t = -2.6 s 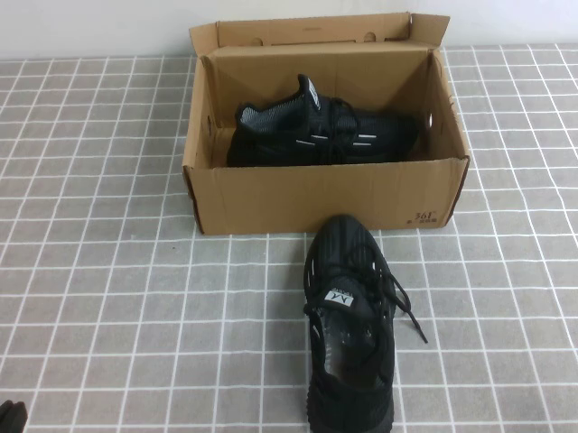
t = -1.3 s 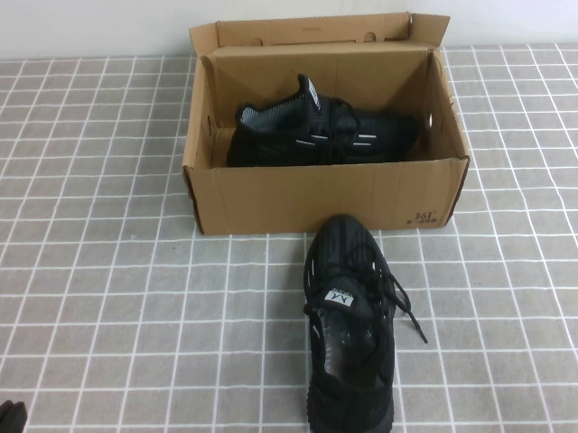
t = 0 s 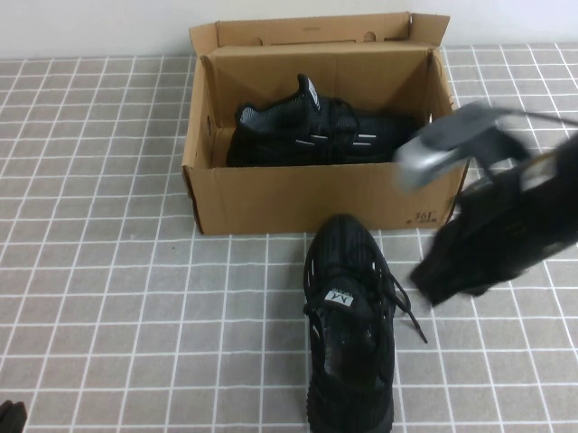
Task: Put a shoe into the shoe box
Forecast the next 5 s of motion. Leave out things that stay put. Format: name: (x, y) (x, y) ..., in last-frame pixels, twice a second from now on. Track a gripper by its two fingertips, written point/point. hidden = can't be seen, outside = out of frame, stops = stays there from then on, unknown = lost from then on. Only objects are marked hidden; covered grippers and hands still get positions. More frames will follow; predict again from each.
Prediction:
black sneaker: (350, 327) (350, 327) (350, 327) (350, 327) (355, 337) (393, 342) (390, 345) (386, 348) (383, 349) (381, 343) (385, 319)
robot's left gripper: (12, 413)/(12, 413) (12, 413)/(12, 413) (12, 413)/(12, 413) (12, 413)/(12, 413) (12, 413)/(12, 413) (12, 413)/(12, 413) (11, 413)/(11, 413) outside (48, 309)/(48, 309) (185, 242)/(185, 242) (199, 194)/(199, 194)
robot's right gripper: (417, 287)/(417, 287) (339, 350)/(348, 317) (330, 318)/(342, 276) (338, 310)/(350, 274) (354, 291)/(354, 290) (385, 270)/(386, 269) (385, 263)/(385, 262) (374, 270)/(374, 268) (354, 280)/(353, 278) (352, 276)/(351, 275) (372, 246)/(372, 244)

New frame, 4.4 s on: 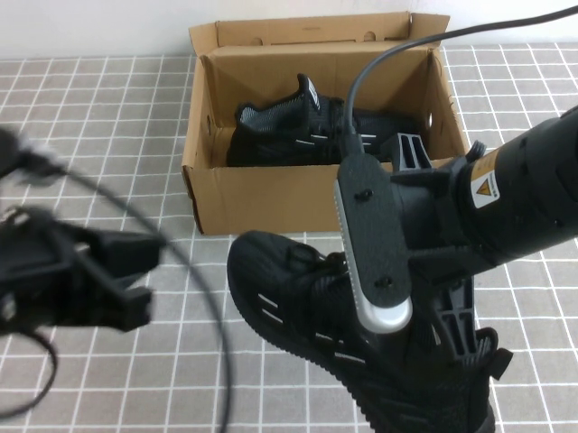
black sneaker: (379, 345) (387, 336) (377, 296) (366, 320) (374, 321) (366, 347) (366, 334) (366, 320) (363, 320) (361, 320) (359, 319)
robot's left gripper: (153, 249)/(154, 249) (203, 223)/(203, 223) (198, 197)/(198, 197) (202, 225)/(203, 226) (187, 203)/(220, 212) (245, 219)/(259, 246) (288, 254)/(292, 297) (296, 248)/(297, 294) (313, 258)/(313, 307) (313, 258)/(313, 308) (321, 246)/(320, 298)
robot's right gripper: (352, 276)/(351, 275) (363, 261)/(363, 260) (342, 249)/(341, 248) (348, 266)/(348, 264) (353, 255)/(352, 254) (344, 281)/(343, 279) (341, 262)/(340, 260) (339, 257)/(338, 255) (336, 249)/(336, 248) (337, 251)/(336, 250) (337, 254)/(336, 253)

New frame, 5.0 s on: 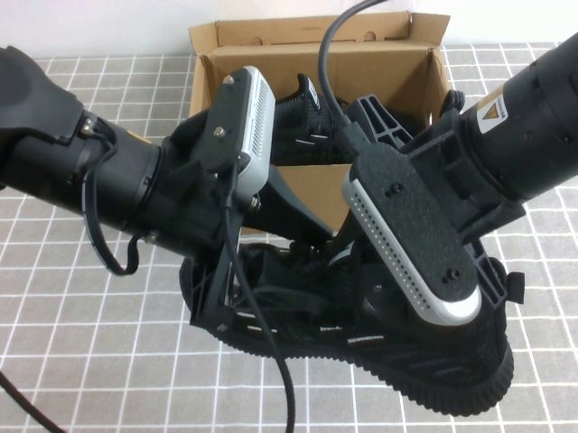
black sneaker: (359, 319) (358, 319) (361, 320) (360, 319) (358, 312) (363, 313) (354, 313) (332, 298) (333, 202) (333, 125) (328, 118)
robot's left gripper: (321, 246)/(320, 298) (318, 230)/(320, 305) (326, 241)/(327, 311) (339, 240)/(337, 314) (342, 249)/(340, 317) (342, 264)/(341, 301) (335, 290)/(335, 294) (324, 278)/(324, 281) (315, 160)/(316, 163) (339, 100)/(339, 102) (329, 102)/(330, 104)
robot's right gripper: (337, 254)/(336, 253) (336, 255)/(335, 254) (338, 258)/(338, 257) (338, 262)/(337, 261) (335, 259)/(334, 258) (332, 254)/(331, 252) (337, 260)/(329, 246) (395, 239)/(382, 203) (453, 200)/(453, 199) (576, 135)/(576, 135) outside

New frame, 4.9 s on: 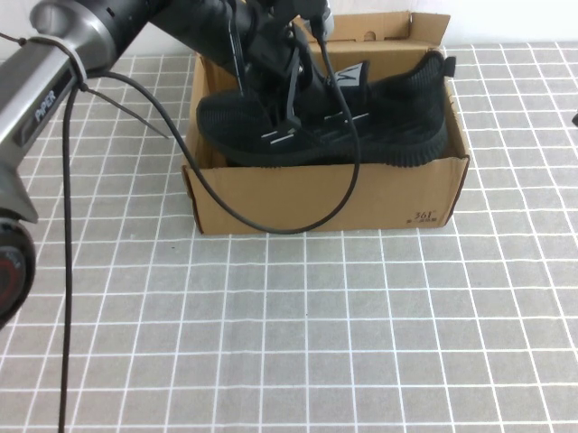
black sneaker: (328, 119) (328, 111) (328, 113) (327, 126) (325, 143) (327, 147) (328, 153) (324, 160) stops
robot's left gripper: (332, 99)/(332, 102) (333, 90)/(333, 92) (333, 101)/(334, 103) (334, 113)/(334, 115) (333, 134)/(333, 136) (348, 140)/(348, 141) (333, 149)/(334, 151) (317, 105)/(328, 146) (297, 47)/(314, 86) (270, 104)/(278, 135) (265, 145)/(276, 170)
robot's right gripper: outside (571, 135)/(571, 135) (568, 132)/(568, 132) (568, 132)/(568, 132) (568, 131)/(568, 131) (557, 127)/(557, 126) (553, 126)/(553, 126) (537, 134)/(537, 134) (534, 134)/(534, 134) (521, 128)/(521, 128) (495, 131)/(495, 131)

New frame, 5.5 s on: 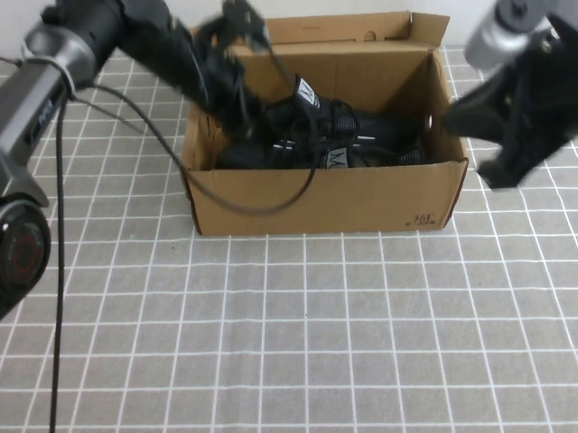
robot's left gripper: (261, 111)/(275, 134) outside outside outside outside outside outside outside outside outside outside
robot's right gripper: (450, 122)/(450, 122) (377, 120)/(397, 110) (322, 145)/(349, 144) (332, 153)/(360, 152) (324, 157)/(351, 157) (330, 165)/(340, 165) (330, 143)/(331, 143) (332, 136)/(333, 136) (318, 141)/(336, 142) (312, 72)/(338, 72) (345, 73)/(370, 66)

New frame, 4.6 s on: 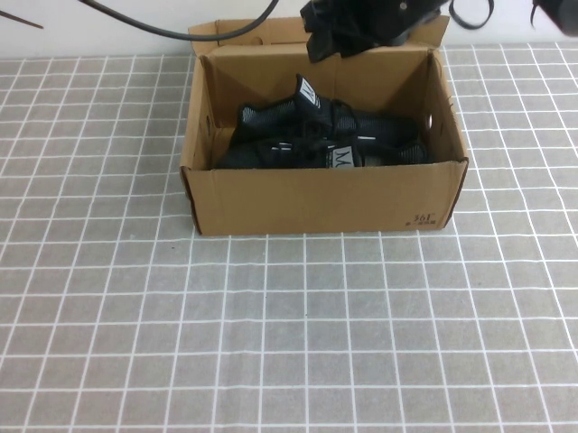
robot's left gripper: outside outside (207, 81)/(244, 84) (224, 85)/(255, 93) (230, 111)/(260, 118) (241, 111)/(258, 115) (252, 103)/(253, 103) (257, 89)/(258, 90) (262, 70)/(263, 71) (242, 80)/(274, 94) (219, 25)/(250, 34)
robot's right gripper: (313, 53)/(339, 51) (353, 68)/(376, 62) (414, 52)/(430, 48) (454, 33)/(468, 28) (456, 32)/(469, 27) (456, 32)/(469, 27) (456, 32)/(469, 27) (455, 56)/(468, 52) (459, 69)/(464, 68) (456, 70)/(460, 69) (465, 54)/(467, 54)

